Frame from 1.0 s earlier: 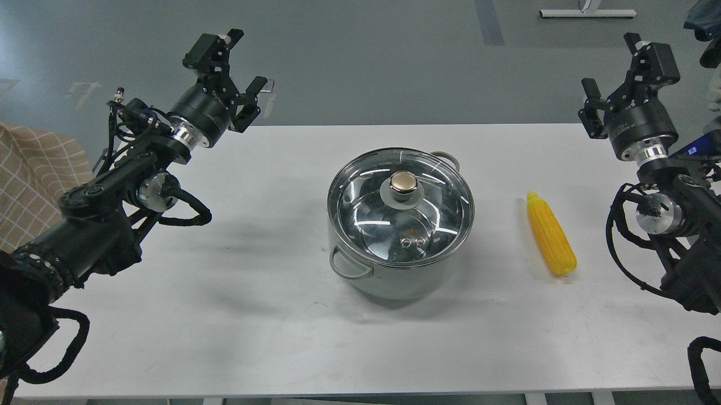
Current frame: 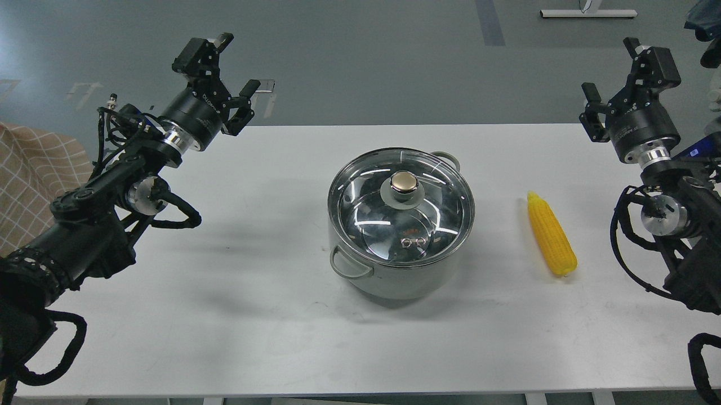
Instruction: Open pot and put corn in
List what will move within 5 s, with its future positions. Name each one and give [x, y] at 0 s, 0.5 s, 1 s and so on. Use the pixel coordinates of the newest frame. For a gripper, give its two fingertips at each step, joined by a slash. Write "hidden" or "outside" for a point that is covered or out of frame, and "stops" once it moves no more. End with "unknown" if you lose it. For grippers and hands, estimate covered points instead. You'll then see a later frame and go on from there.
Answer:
glass pot lid with gold knob: [401, 207] [401, 207] [401, 207] [401, 207] [401, 207] [401, 207] [402, 207] [408, 196] [262, 110] [167, 189] [174, 227]
robot's left gripper: [227, 38]/[254, 80] [224, 32]/[253, 75] [225, 27]/[254, 71] outside [423, 168]/[402, 120] [422, 203]/[403, 163] [417, 197]/[408, 179] [419, 168]/[416, 164] [268, 82]/[264, 77] [165, 172]/[160, 168] [174, 213]/[165, 209]
robot's right gripper: [624, 42]/[584, 84] [605, 44]/[566, 85] [607, 46]/[568, 87] [635, 52]/[597, 93] [634, 51]/[595, 92] [624, 56]/[588, 97] [611, 63]/[579, 104] [610, 64]/[578, 105] [617, 64]/[585, 105] [616, 69]/[584, 109] [614, 71]/[582, 111]

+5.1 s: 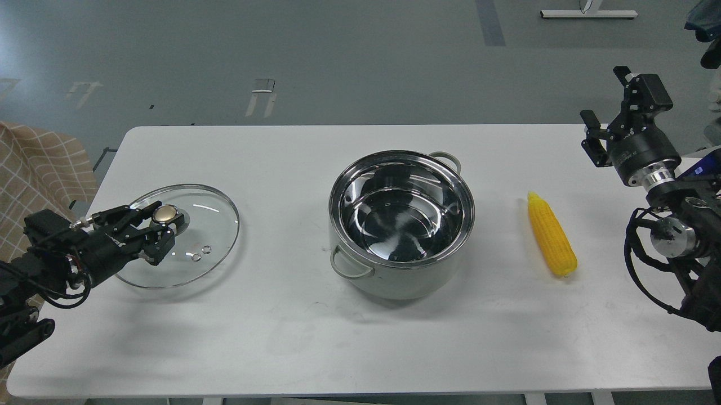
yellow corn cob: [552, 234] [552, 234] [552, 234] [552, 234] [552, 234] [550, 203] [548, 161] [512, 118] [456, 154] [414, 197] [412, 218]
robot's left gripper: [181, 216]/[170, 211] [190, 220]/[162, 210] [182, 191]/[152, 182] outside/[125, 18] outside outside outside outside outside stops
robot's right gripper: [615, 72]/[583, 113] [614, 74]/[582, 114] [612, 73]/[580, 114] [581, 105]/[585, 138] [566, 195]/[601, 195] [532, 234]/[560, 231] [533, 219]/[534, 218] [488, 113]/[490, 113] [416, 187]/[421, 182] [395, 209]/[409, 195] [397, 218]/[421, 193]

